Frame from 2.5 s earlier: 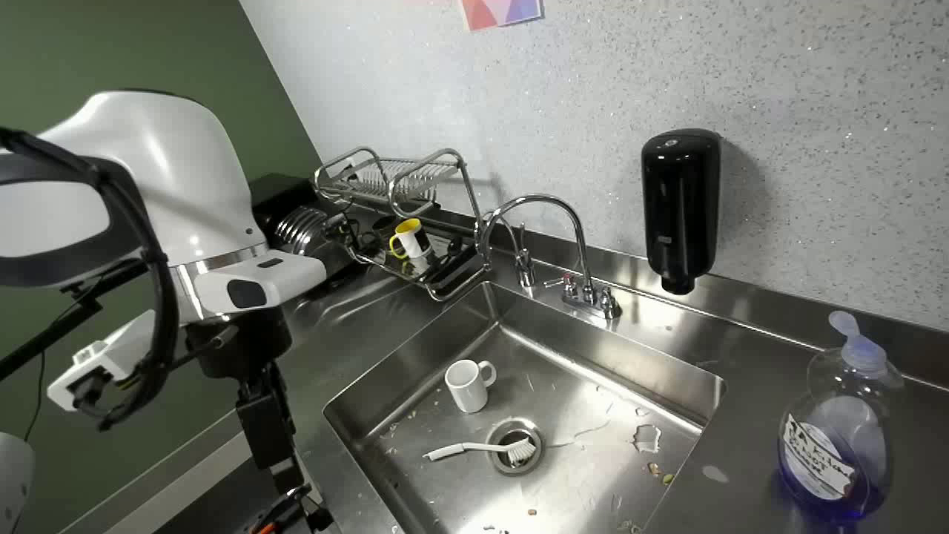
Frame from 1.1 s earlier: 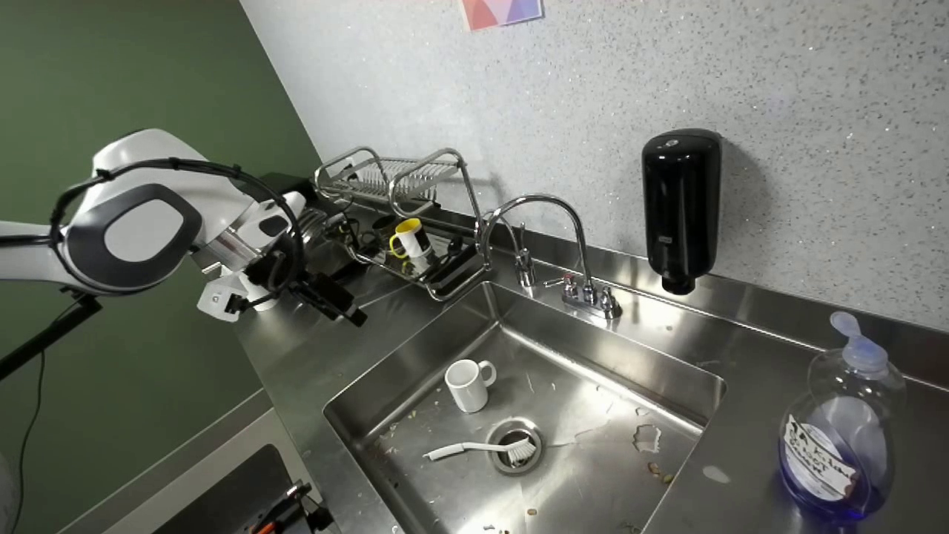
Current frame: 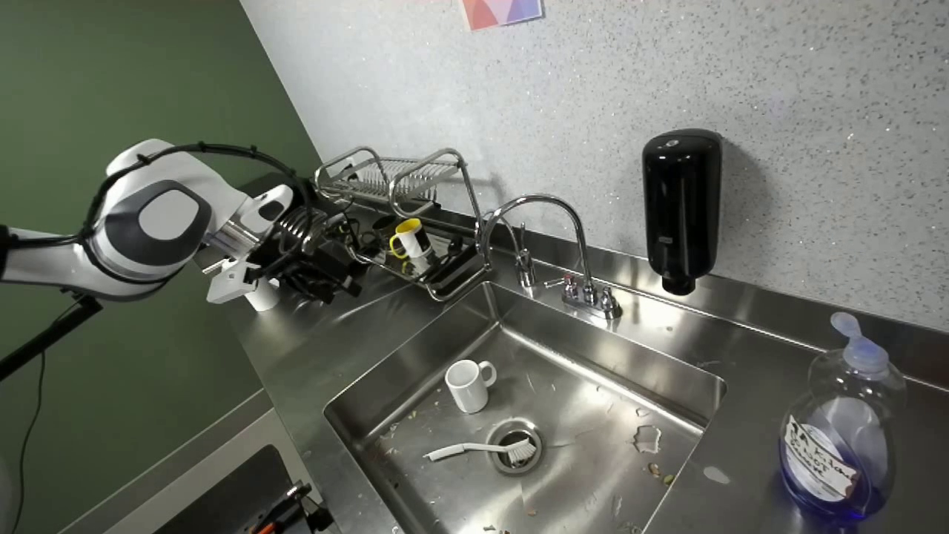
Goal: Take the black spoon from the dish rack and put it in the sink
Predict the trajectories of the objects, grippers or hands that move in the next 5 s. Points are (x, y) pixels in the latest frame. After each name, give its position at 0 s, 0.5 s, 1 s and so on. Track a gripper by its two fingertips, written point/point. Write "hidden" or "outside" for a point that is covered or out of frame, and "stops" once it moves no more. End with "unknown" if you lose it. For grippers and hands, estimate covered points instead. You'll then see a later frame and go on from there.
gripper: (358, 292)/(333, 298) (374, 259)/(349, 284) (376, 260)/(351, 284) (385, 256)/(368, 273) (391, 270)/(377, 278) (395, 263)/(380, 267) (412, 257)/(397, 252) (415, 261)/(399, 254) (419, 266)/(404, 259) (425, 267)/(410, 259) (428, 273)/(413, 264)

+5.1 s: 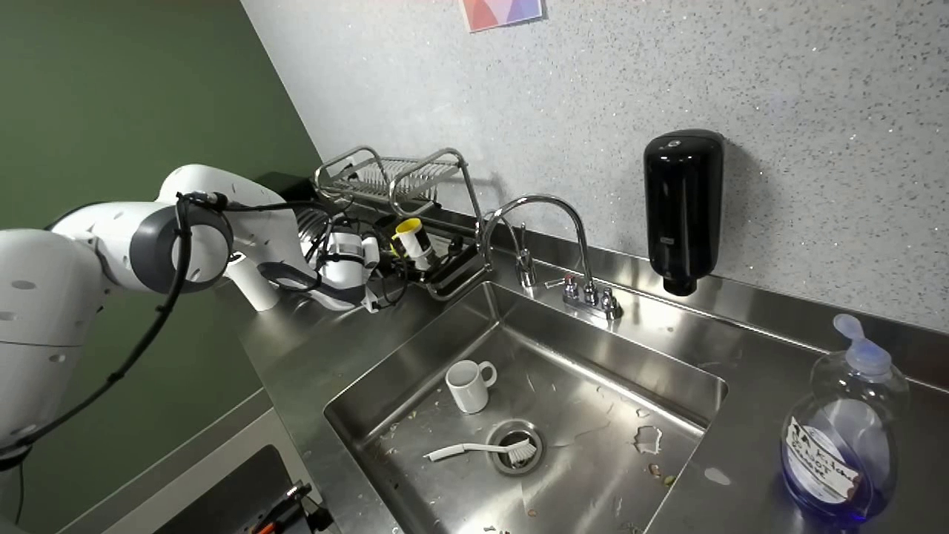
black spoon: (437, 263) (440, 261) (442, 260) (442, 261) (437, 268) (431, 275) (425, 301) (441, 333) (454, 344) (498, 375) (534, 409)
gripper: (428, 274)/(414, 265) (429, 278)/(415, 269) (430, 274)/(423, 270) (428, 272)/(425, 270) (415, 266)/(411, 264) (405, 281)/(403, 279) (397, 315)/(398, 311) (408, 348)/(409, 343) (412, 354)/(414, 348) (458, 385)/(458, 378) (492, 418)/(492, 411)

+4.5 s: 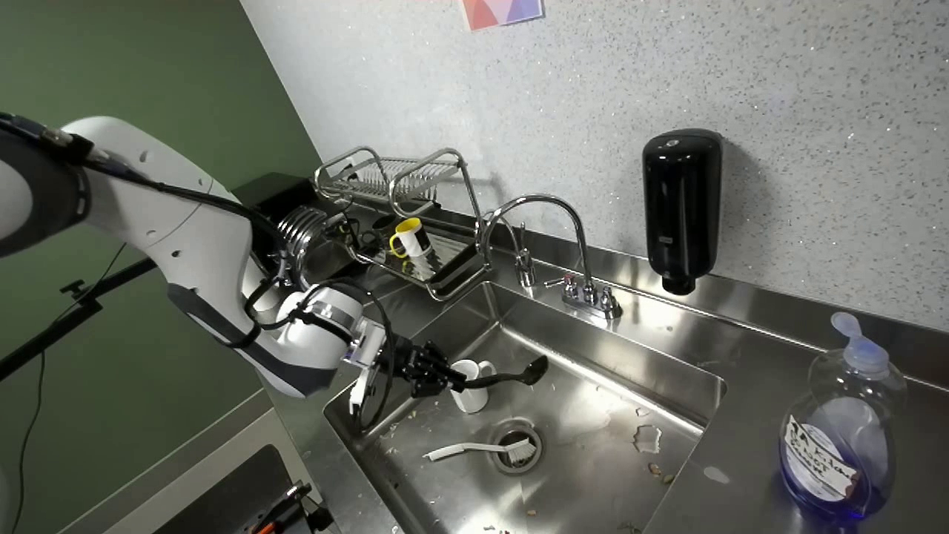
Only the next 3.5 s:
black spoon: (501, 377) (534, 410) (540, 417) (554, 421) (561, 423) (563, 435) (566, 451) (565, 457)
gripper: (461, 387)/(462, 380) (494, 419)/(494, 412) (498, 424)/(498, 417) (516, 437)/(513, 430) (528, 438)/(523, 433) (536, 476)/(530, 470) (546, 509)/(528, 480) (525, 492)/(507, 449)

